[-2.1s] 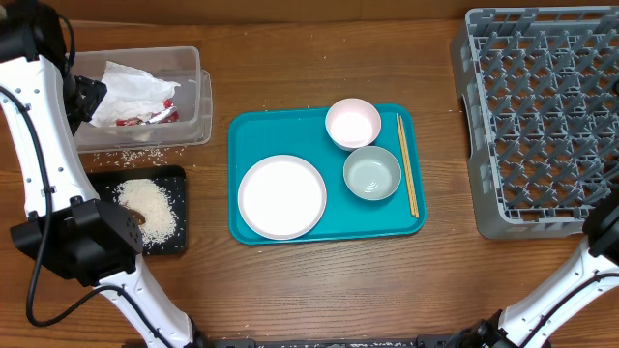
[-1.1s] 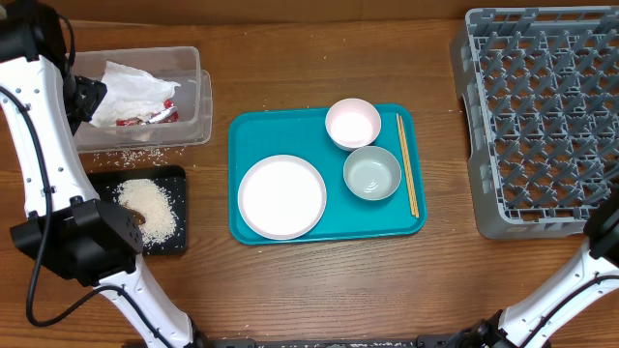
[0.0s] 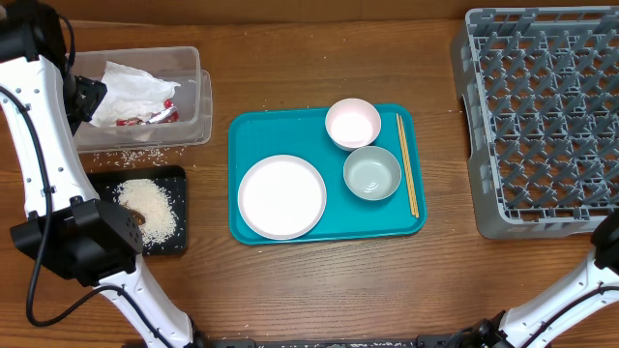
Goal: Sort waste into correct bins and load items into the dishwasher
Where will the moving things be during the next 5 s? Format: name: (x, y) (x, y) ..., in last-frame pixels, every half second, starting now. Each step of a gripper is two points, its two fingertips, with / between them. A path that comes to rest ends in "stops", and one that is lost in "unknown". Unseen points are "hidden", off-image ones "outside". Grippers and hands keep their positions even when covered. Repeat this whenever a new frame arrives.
white cup: hidden hidden (605, 85) (564, 94) (516, 104) (500, 108) stops
robot's right gripper: outside outside outside (613, 126)/(617, 131) (567, 104)/(571, 109) (477, 102)/(481, 104) (492, 86)/(494, 86) (515, 89)/(515, 89) (516, 85)/(516, 85) (396, 113)/(417, 118) (346, 164)/(378, 165)

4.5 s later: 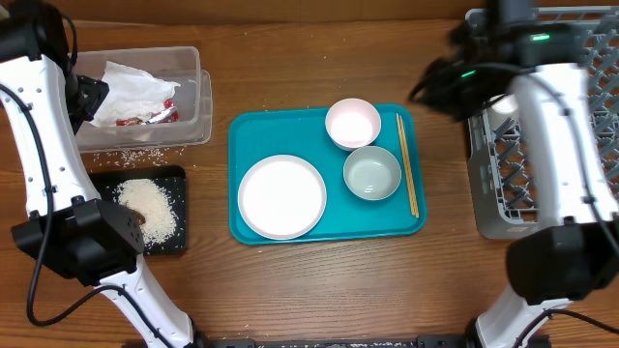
grey-green bowl: (372, 173) (372, 173) (372, 173) (372, 174) (374, 181) (395, 174) (533, 131) hidden hidden hidden hidden
robot's right gripper: (404, 106)/(423, 112) (347, 162)/(380, 163) (332, 173)/(359, 174) (345, 178)/(360, 181) (347, 190)/(353, 191) (357, 187)/(357, 187) (507, 71)/(507, 71) outside outside outside outside

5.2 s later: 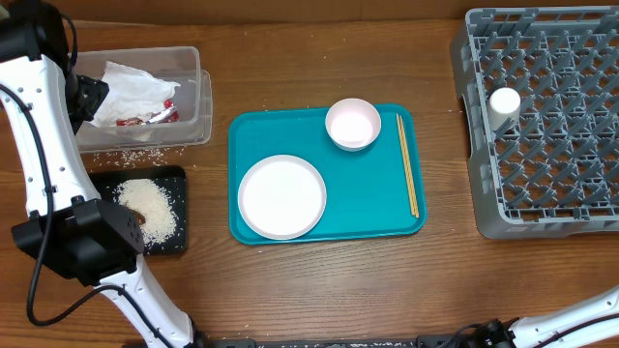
robot's right gripper: outside outside outside outside outside outside outside outside outside outside (597, 77)/(601, 87)

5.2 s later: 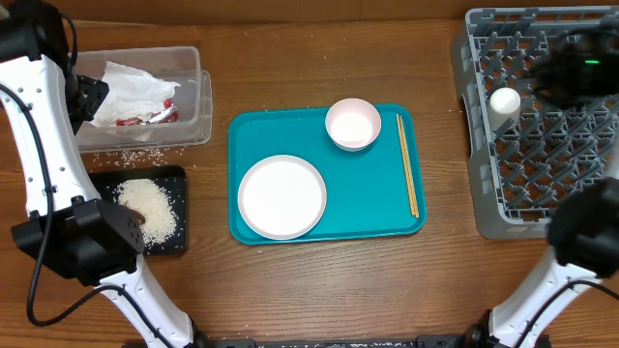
wooden chopstick: (405, 164) (405, 164) (405, 164) (405, 164) (405, 164) (404, 165) (399, 166) (400, 152) (490, 82) (552, 69) (534, 109)
robot's right gripper: (508, 81)/(518, 92) (388, 128)/(435, 133) (368, 153)/(415, 150) (398, 145)/(418, 144) (396, 169)/(413, 167) (393, 174)/(409, 172) (400, 177)/(403, 177) (404, 162)/(404, 162) (499, 94)/(499, 94) (571, 76)/(571, 76) (542, 90)/(572, 89)

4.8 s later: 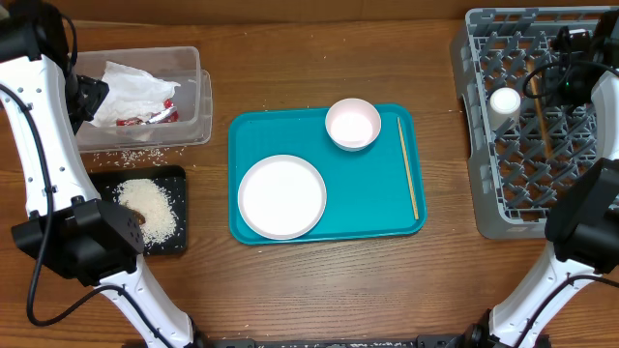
wooden chopstick: (539, 109) (527, 107) (520, 106) stops
wooden chopstick: (408, 168) (408, 168) (408, 168) (408, 168) (407, 168) (405, 167) (404, 168) (421, 148) (466, 96) (512, 44) (548, 48)
robot's right gripper: (546, 91)/(567, 89) (513, 89)/(556, 103) (441, 117)/(467, 127) (392, 164)/(423, 165) (390, 173)/(420, 174) (398, 167)/(427, 167) (383, 171)/(409, 169) (388, 176)/(404, 175) (410, 178)/(411, 178) (504, 54)/(504, 54) (605, 43)/(605, 43)

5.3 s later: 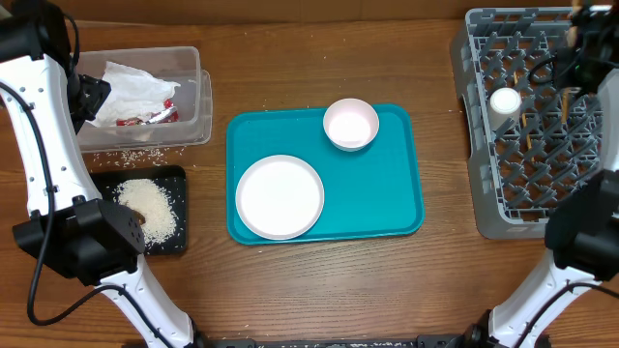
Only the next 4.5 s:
wooden chopstick: (569, 58) (527, 112) stops
pink bowl: (350, 125) (350, 125) (350, 125) (350, 125) (350, 125) (350, 125) (360, 133) (365, 135) stops
robot's right gripper: (567, 70)/(567, 70) (537, 84)/(564, 82) (506, 78)/(524, 86) (443, 97)/(467, 104) (343, 91)/(374, 94) (324, 126)/(351, 125) (334, 147)/(345, 145) (340, 112)/(340, 112) (340, 109)/(365, 107) (336, 153)/(349, 151)

